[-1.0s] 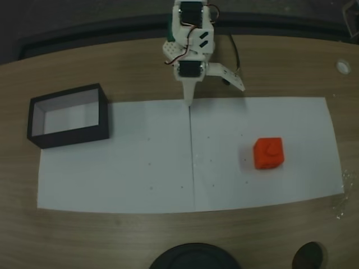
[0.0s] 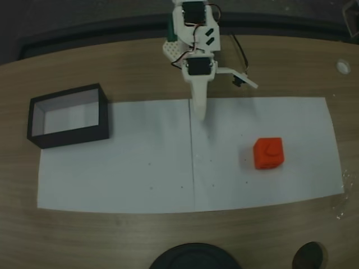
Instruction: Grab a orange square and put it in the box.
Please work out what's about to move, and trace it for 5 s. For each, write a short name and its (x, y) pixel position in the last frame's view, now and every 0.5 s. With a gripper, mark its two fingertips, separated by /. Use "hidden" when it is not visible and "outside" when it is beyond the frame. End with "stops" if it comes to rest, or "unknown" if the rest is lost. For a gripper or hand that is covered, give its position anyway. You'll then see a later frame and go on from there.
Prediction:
orange cube: (269, 153) (269, 153) (269, 153) (269, 153) (269, 153) (269, 153) (269, 153) (268, 154) (266, 160) (261, 163) (252, 169)
gripper: (202, 121)/(201, 120) (246, 103)/(233, 106) (279, 138)/(254, 125) (283, 159)/(258, 142) (286, 161)/(261, 143) (279, 155)/(254, 136) (293, 146)/(266, 131) (292, 154)/(267, 138) (286, 165)/(260, 148) (270, 177)/(251, 161) (261, 189)/(250, 177)

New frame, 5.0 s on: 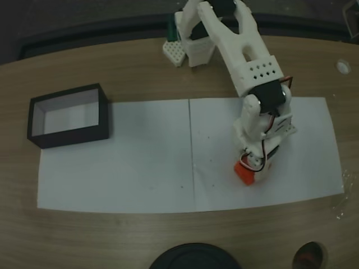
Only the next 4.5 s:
orange cube: (252, 169) (53, 123) (43, 90) (65, 100) (72, 106) (71, 115) stops
gripper: (261, 189)/(250, 177) (21, 120)/(34, 116) (15, 85)/(28, 82) (38, 98)/(51, 93) (43, 102)/(57, 97) (42, 100)/(66, 92) (147, 101)/(147, 101) (206, 46)/(206, 46) (204, 39)/(204, 39) (200, 107)/(200, 107)

